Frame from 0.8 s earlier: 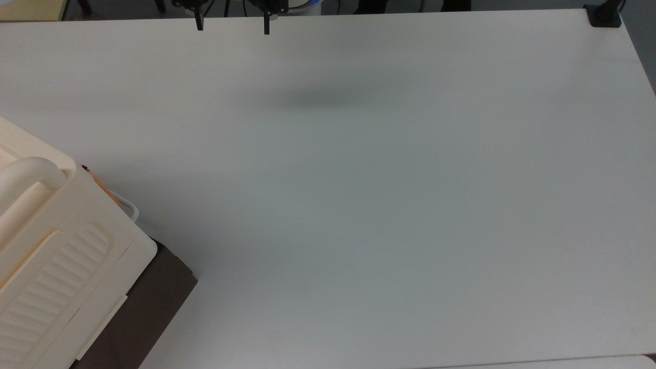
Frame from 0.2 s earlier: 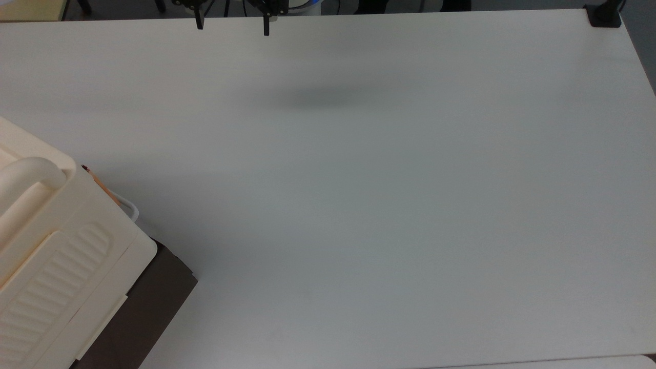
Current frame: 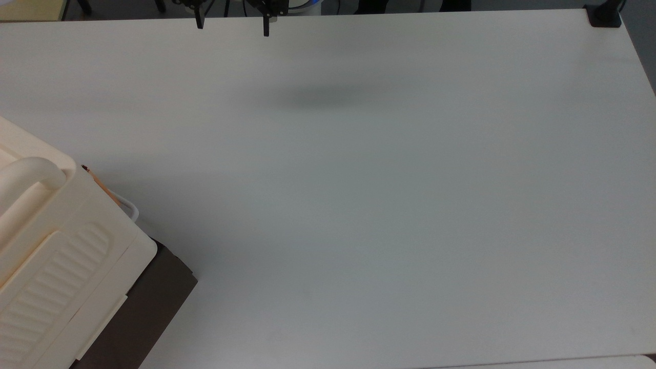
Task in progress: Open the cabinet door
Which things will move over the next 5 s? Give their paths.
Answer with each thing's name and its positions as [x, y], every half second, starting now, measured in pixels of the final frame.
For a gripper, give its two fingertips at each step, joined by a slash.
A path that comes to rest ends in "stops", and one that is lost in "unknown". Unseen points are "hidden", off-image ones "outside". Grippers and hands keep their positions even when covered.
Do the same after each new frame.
cream cabinet door: [43, 156] [43, 156] [43, 156] [43, 156] [43, 156] [43, 156] [43, 156] [42, 160] [46, 156] [58, 128] [63, 105]
gripper: [207, 26]/[266, 33] [207, 26]/[267, 33] [208, 27]/[267, 34] [193, 46]/[252, 61] [128, 100]/[183, 129] [82, 142]/[134, 178] [60, 159]/[107, 190] [75, 178]/[92, 188] [83, 178]/[93, 184] [117, 121]/[135, 130] [117, 33]/[179, 54]

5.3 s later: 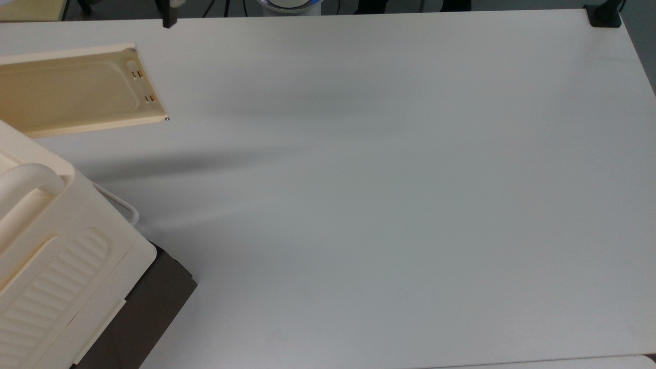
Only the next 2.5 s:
cream cabinet door: [65, 93] [63, 83] [44, 54] [5, 37] [18, 40] [21, 41]
gripper: [98, 4]/[167, 26] [94, 60]/[163, 82] [91, 39]/[157, 56] [151, 51]/[214, 62] [203, 44]/[263, 51] [209, 43]/[267, 49]

